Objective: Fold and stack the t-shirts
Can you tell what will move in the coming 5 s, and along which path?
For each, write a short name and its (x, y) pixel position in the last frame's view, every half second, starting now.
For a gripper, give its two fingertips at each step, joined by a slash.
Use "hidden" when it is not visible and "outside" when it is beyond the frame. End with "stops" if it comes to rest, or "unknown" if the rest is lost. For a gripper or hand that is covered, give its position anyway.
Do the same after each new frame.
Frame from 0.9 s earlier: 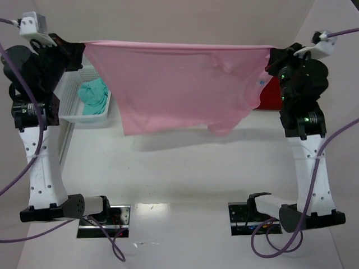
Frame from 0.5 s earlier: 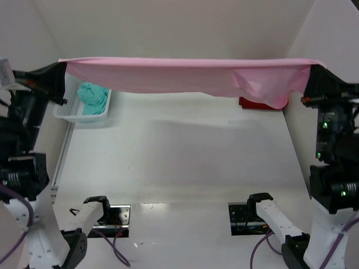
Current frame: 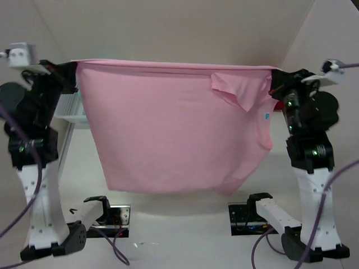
pink t-shirt: (176, 124) (181, 147) (182, 140) (183, 132) (184, 129) (184, 130) (184, 131) (185, 132) (185, 132) (185, 132) (191, 121)
left gripper: (77, 62)/(77, 66) (111, 108)/(111, 111) (120, 100)/(119, 102) (127, 89)/(127, 91) (130, 85)/(130, 88) (132, 88)/(132, 90) (133, 90)/(133, 92) (134, 92)/(134, 94) (134, 92)/(134, 94) (134, 91)/(134, 93) (132, 86)/(132, 88)
right gripper: (271, 69)/(271, 73) (239, 112)/(238, 115) (234, 107)/(234, 110) (231, 100)/(230, 102) (229, 96)/(229, 98) (229, 96)/(228, 98) (228, 96)/(227, 99) (227, 97)/(226, 99) (227, 99)/(227, 102) (229, 99)/(228, 101) (233, 76)/(232, 78)

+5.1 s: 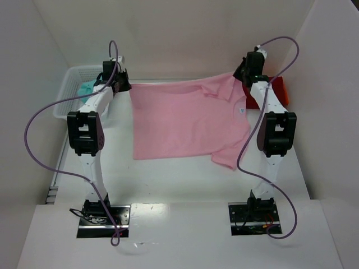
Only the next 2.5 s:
pink t-shirt: (191, 119) (183, 78) (186, 81) (178, 98) (183, 87) (184, 83)
left gripper: (131, 86)/(131, 88) (109, 49)/(109, 52) (89, 39)/(89, 42) (89, 40)/(88, 43) stops
right gripper: (233, 73)/(233, 76) (255, 47)/(255, 49) (273, 53)/(273, 56) (269, 63)/(269, 66) (273, 64)/(273, 67) (281, 53)/(281, 56)

